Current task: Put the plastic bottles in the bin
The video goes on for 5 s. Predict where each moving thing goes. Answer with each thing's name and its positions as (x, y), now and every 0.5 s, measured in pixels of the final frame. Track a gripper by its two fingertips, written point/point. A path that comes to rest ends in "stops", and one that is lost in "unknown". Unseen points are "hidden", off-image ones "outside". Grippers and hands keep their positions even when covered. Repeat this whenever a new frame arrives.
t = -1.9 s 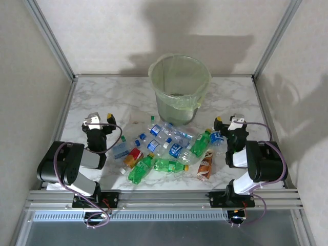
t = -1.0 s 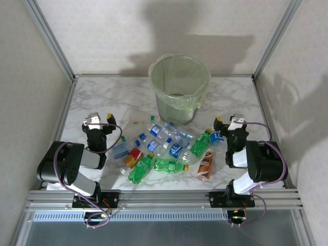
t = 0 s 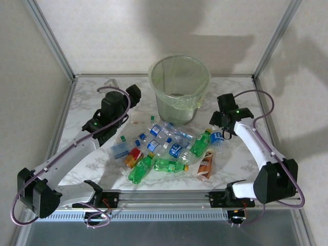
clear water bottle with dark blue label: (217, 140) (217, 140) (216, 142) (217, 138) (218, 134) (217, 123) (205, 88) (198, 66) hidden hidden hidden
robot's left gripper: (122, 94)/(135, 87) (125, 93)/(138, 86) (125, 97)/(137, 89) (124, 101)/(134, 93) (124, 102)/(134, 93) (124, 102)/(134, 93) (125, 99)/(136, 90) (125, 98)/(136, 89) (122, 98)/(133, 88) (115, 109)/(124, 98) (124, 117)/(132, 106)
robot's right gripper: (216, 122)/(232, 128) (213, 139)/(228, 144) (211, 141)/(227, 146) (213, 143)/(225, 147) (215, 137)/(227, 141) (218, 120)/(229, 125) (217, 78)/(228, 84) (183, 65)/(194, 69) (177, 62)/(192, 66) (175, 85)/(191, 87) (175, 100)/(190, 101)

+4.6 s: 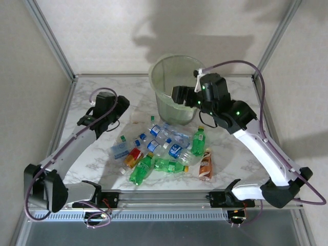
clear bottle with green neck band: (143, 118) (143, 118) (143, 118) (143, 118) (144, 117) (144, 117) (144, 117) (143, 116) (138, 109) (131, 99) (133, 83)
robot's left gripper: (116, 112)/(125, 102) (125, 117)/(133, 105) (127, 122)/(136, 110) (129, 121)/(137, 110) (129, 122)/(138, 109) (131, 121)/(141, 108) (135, 118)/(142, 107) (134, 118)/(141, 109) (131, 116)/(137, 108) (118, 98)/(123, 89) (121, 79)/(126, 69)
robot's right gripper: (175, 90)/(190, 91) (175, 99)/(190, 101) (176, 99)/(192, 100) (175, 99)/(191, 101) (173, 99)/(190, 101) (172, 99)/(189, 100) (172, 98)/(190, 100) (173, 98)/(191, 100) (177, 100)/(194, 102) (177, 93)/(195, 95) (155, 97)/(170, 95)

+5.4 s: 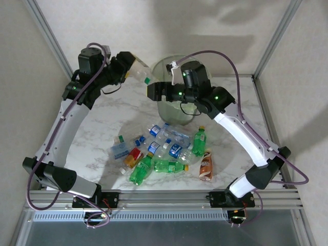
clear bottle with green neck band: (140, 72) (145, 71) (158, 77) (172, 84) hidden hidden hidden hidden hidden hidden hidden
robot's left gripper: (131, 68)/(135, 58) (138, 66)/(142, 57) (135, 68)/(144, 53) (116, 70)/(127, 56) (108, 85)/(120, 70) (111, 106)/(121, 94) (117, 116)/(127, 106) (120, 113)/(129, 102) (122, 111)/(130, 101) stops
robot's right gripper: (147, 91)/(161, 90) (151, 87)/(159, 87) (158, 82)/(165, 83) (175, 79)/(182, 80) (172, 79)/(188, 81) (183, 85)/(199, 86) (193, 116)/(210, 118) (202, 155)/(217, 160) (200, 166)/(215, 171) (198, 166)/(211, 170) (202, 166)/(212, 170)

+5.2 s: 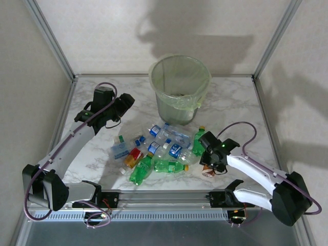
brown coffee bottle: (211, 162) (218, 125) (208, 95) (193, 67) (181, 61) (177, 71) (175, 95) hidden hidden hidden hidden
robot's left gripper: (124, 110)/(132, 100) (125, 111)/(133, 101) (126, 109)/(134, 99) (128, 109)/(137, 100) (128, 109)/(137, 100) (127, 107)/(136, 98) (122, 108)/(131, 98) (119, 121)/(129, 109) (114, 138)/(123, 124) (117, 141)/(126, 127) (118, 140)/(126, 126)
robot's right gripper: (205, 163)/(215, 167) (213, 126)/(223, 132) (204, 83)/(215, 87) (185, 72)/(195, 75) (173, 66)/(183, 68) (168, 68)/(181, 71) (168, 67)/(182, 71) (167, 87)/(182, 88) (164, 95)/(179, 96) (163, 96)/(178, 97) (169, 96)/(184, 98)

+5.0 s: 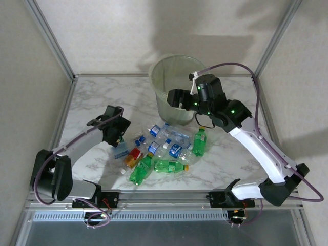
clear bottle with green neck band: (131, 135) (132, 130) (132, 130) (131, 129) (131, 129) (130, 129) (129, 125) (130, 109) (139, 95) (145, 94) (151, 91)
robot's left gripper: (118, 140)/(126, 125) (119, 128)/(126, 114) (115, 128)/(123, 114) (120, 135)/(128, 123) (122, 131)/(128, 122) (121, 129)/(127, 120) (121, 127)/(125, 121) (124, 106)/(127, 100) (131, 82)/(134, 76) (144, 80)/(148, 76) (145, 82)/(150, 78)
robot's right gripper: (169, 96)/(184, 98) (172, 96)/(187, 98) (168, 94)/(183, 96) (166, 97)/(182, 98) (169, 98)/(184, 99) (171, 97)/(187, 99) (174, 98)/(189, 101) (163, 97)/(178, 99) (147, 103)/(163, 103) (142, 102)/(155, 102) (144, 102)/(153, 102)

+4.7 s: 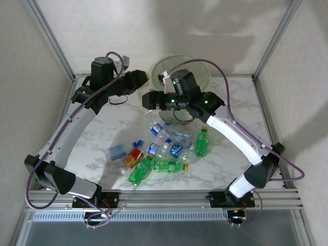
clear bottle with green neck band: (147, 95) (154, 89) (170, 71) (176, 69) hidden hidden hidden hidden hidden hidden hidden
robot's left gripper: (144, 81)/(149, 78) (143, 83)/(154, 74) (125, 78)/(138, 68) (120, 84)/(135, 74) (116, 85)/(130, 76) (113, 93)/(128, 83) (104, 142)/(114, 125) (107, 154)/(115, 138) (114, 155)/(121, 139) (118, 156)/(123, 142) (114, 154)/(118, 142)
robot's right gripper: (142, 102)/(154, 101) (145, 101)/(154, 101) (176, 68)/(184, 72) (170, 73)/(178, 78) (167, 71)/(179, 79) (168, 69)/(183, 74) (180, 95)/(196, 96) (180, 97)/(196, 99) (181, 100)/(197, 102) (184, 100)/(200, 102) (184, 98)/(200, 101)

